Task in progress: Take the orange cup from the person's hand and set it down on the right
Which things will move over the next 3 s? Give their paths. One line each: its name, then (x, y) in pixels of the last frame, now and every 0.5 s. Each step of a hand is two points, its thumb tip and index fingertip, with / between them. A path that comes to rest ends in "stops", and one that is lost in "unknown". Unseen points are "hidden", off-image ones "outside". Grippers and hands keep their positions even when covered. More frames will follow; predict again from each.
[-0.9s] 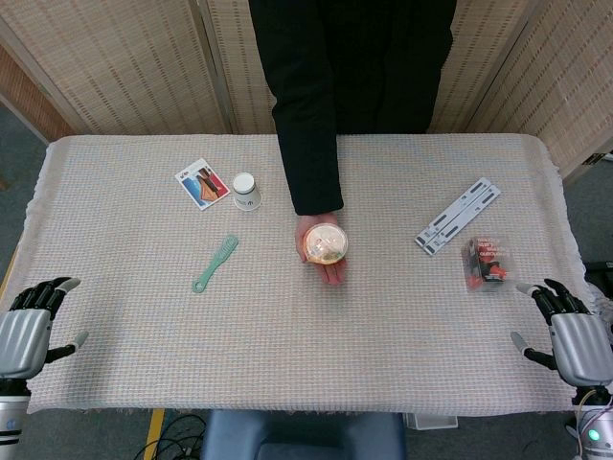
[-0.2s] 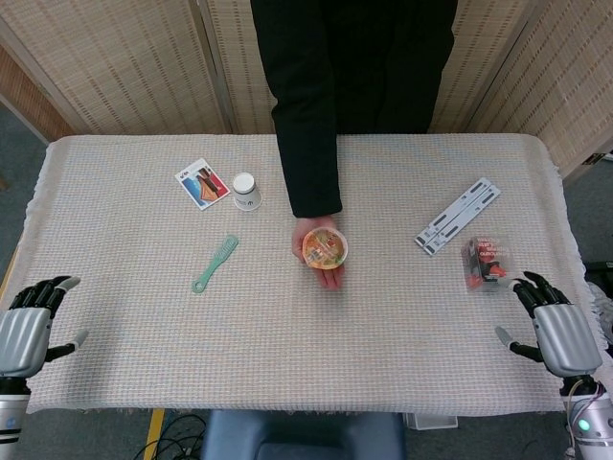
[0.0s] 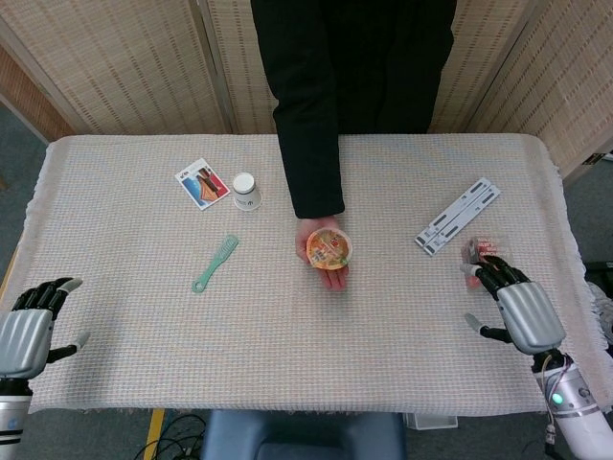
orange cup with printed lid: (329, 249) (329, 248) (328, 248) (337, 249) (391, 247) (395, 254) (389, 255)
left robot hand: (88, 333)/(81, 281) (79, 337)/(70, 285) (72, 340)/(61, 288) (68, 343)/(57, 292) (72, 341)/(62, 290) (74, 339)/(64, 289) (77, 338)/(67, 288)
right robot hand: (466, 314)/(462, 267) (366, 297)/(340, 233) (324, 280)/(297, 222) (327, 270)/(309, 232) (379, 267)/(365, 236) (386, 273)/(374, 244) (384, 282)/(367, 232)
person's hand: (307, 264)/(329, 287) (308, 263)/(331, 287) (306, 263)/(330, 287) (304, 261)/(328, 286) (304, 260)/(328, 284) (301, 257)/(324, 281) (298, 255)/(321, 279)

